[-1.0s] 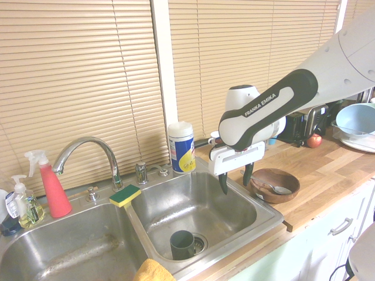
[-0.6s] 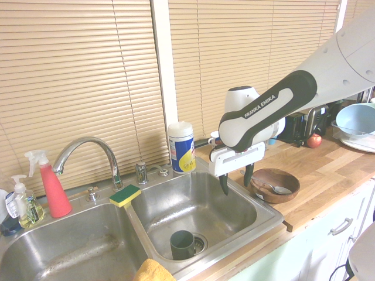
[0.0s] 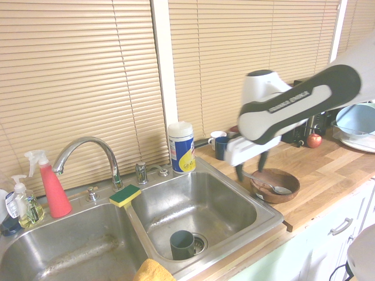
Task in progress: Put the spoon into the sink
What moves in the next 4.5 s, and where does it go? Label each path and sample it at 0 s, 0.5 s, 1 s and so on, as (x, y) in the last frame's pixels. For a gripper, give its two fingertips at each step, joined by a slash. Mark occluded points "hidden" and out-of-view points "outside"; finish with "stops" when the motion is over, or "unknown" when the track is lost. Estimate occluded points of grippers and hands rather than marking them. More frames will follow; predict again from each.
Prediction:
metal spoon: (267, 183) (267, 183) (267, 183) (267, 182) (267, 181) (267, 180) (266, 171) (248, 165) (205, 196) (202, 224)
robot gripper: (241, 181)/(260, 172) (263, 182)/(281, 172) (265, 187)/(279, 176) (264, 184)/(273, 177) (264, 186)/(269, 182) (263, 186)/(267, 183) (262, 176)/(265, 173) (244, 166)/(247, 163) (202, 198)/(204, 195) (201, 227)/(204, 224)

